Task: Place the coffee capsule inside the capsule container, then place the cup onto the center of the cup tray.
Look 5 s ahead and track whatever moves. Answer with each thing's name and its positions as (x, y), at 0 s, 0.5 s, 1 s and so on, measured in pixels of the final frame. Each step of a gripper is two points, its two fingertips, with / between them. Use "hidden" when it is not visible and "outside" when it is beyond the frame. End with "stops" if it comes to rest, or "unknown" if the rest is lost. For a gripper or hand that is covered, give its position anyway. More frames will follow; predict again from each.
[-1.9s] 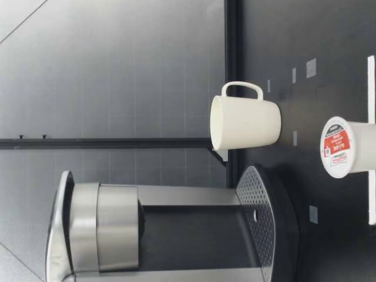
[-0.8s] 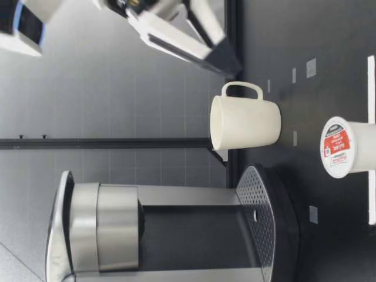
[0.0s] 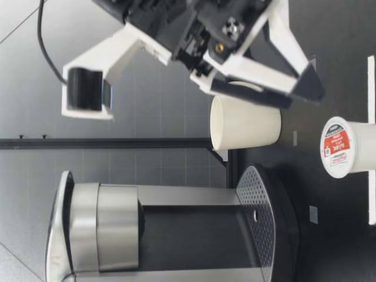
white coffee capsule: (351, 147) (351, 147) (351, 147) (351, 147) (350, 147) (322, 146) (240, 140) (200, 112) (181, 95) (186, 92) (189, 91)
right gripper: (321, 97)/(290, 103) (343, 116)/(306, 120) (357, 132)/(320, 135) (368, 146)/(332, 148) (366, 154)/(341, 155) (327, 152)/(309, 153) (225, 140)/(217, 141) (185, 106)/(180, 106) (166, 85)/(163, 84) (171, 82)/(167, 83) (174, 81)/(170, 82)
left gripper: outside outside outside outside outside outside (70, 236)/(75, 240) (65, 215)/(72, 218) (65, 203)/(75, 206) (69, 204)/(80, 206) (60, 206)/(71, 209)

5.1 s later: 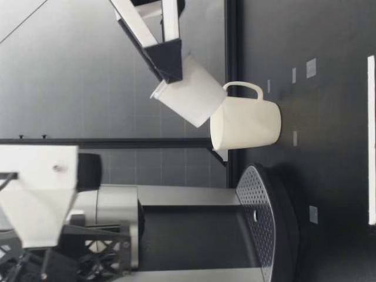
white coffee capsule: (189, 91) (176, 90) (149, 92) (124, 97) (73, 112) (9, 138) (16, 161) (38, 180) (53, 190) (64, 196) (74, 201)
silver coffee machine lid: (69, 229) (58, 229) (48, 231) (35, 234) (30, 236) stops
right gripper: (175, 81)/(170, 82) (161, 80)/(159, 80) (132, 81)/(134, 81) (105, 87)/(112, 86) (52, 103)/(67, 99) (0, 129)/(6, 122) (4, 163)/(11, 151) (27, 186)/(32, 173) (44, 197)/(48, 184) (57, 205)/(60, 191) (58, 203)/(60, 189)
left gripper: (56, 207)/(68, 210) (9, 217)/(18, 220) (0, 226)/(0, 229) (0, 244)/(0, 247) (0, 250)/(0, 253) outside outside outside outside outside outside

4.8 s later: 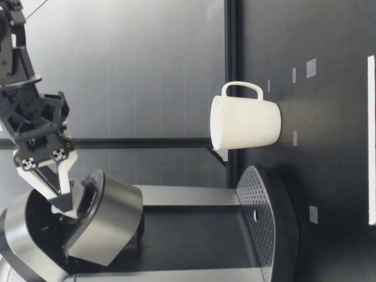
white coffee capsule: (73, 200) (76, 202) (80, 204) (83, 207) (87, 210) hidden hidden hidden hidden hidden hidden
silver coffee machine lid: (30, 236) (30, 236) (30, 236) (31, 236) (40, 233) (57, 230) (62, 229) (67, 229) (71, 229) stops
right gripper: (68, 211)/(70, 196) (44, 192)/(45, 179) (19, 173)/(20, 161) (0, 156)/(0, 146) (0, 145)/(0, 138) (0, 120)/(0, 115) (0, 120)/(1, 119) (0, 119)/(1, 122) (17, 114)/(18, 118) (99, 90)/(96, 92) (159, 78)/(154, 82)

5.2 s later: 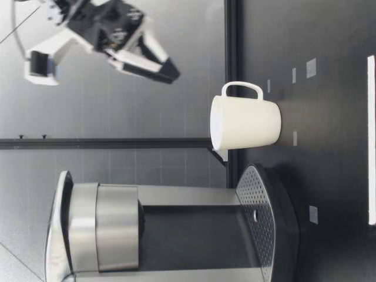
cream mug: (244, 120) (244, 120) (244, 120) (244, 120) (244, 122) (223, 145) (206, 176) (215, 200) (227, 207) stops
right gripper: (177, 76)/(172, 81) (214, 80)/(207, 85) (228, 88)/(220, 91) (240, 93)/(233, 95) (240, 95)/(237, 95) (217, 116)/(214, 117) (200, 147)/(198, 148) (210, 171)/(207, 171) (221, 179)/(218, 179) (220, 179)/(216, 178) (211, 169)/(208, 168)

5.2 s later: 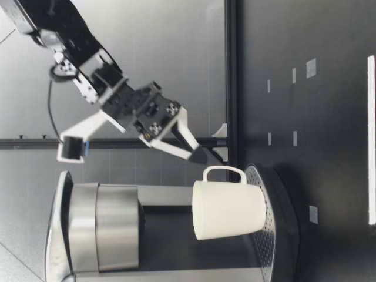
right gripper: (206, 162)/(203, 162) (199, 140)/(197, 140) (193, 119)/(190, 119) (189, 105)/(187, 105) (191, 104)/(188, 104) (192, 104)/(190, 104) stops
left gripper: outside outside outside (26, 229)/(29, 234) (42, 222)/(43, 227) (45, 221)/(46, 226) (46, 221)/(47, 226) (45, 216)/(47, 221) (43, 211)/(46, 216) (43, 206)/(46, 212) (48, 207)/(50, 212)

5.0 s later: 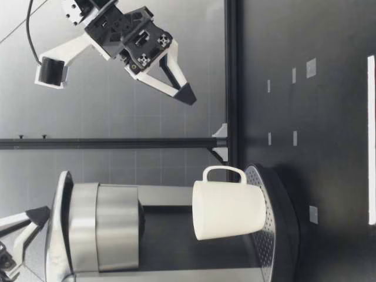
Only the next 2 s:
right gripper: (194, 102)/(192, 102) (166, 105)/(164, 105) (138, 109)/(136, 108) (102, 107)/(102, 105) (61, 101)/(64, 99)

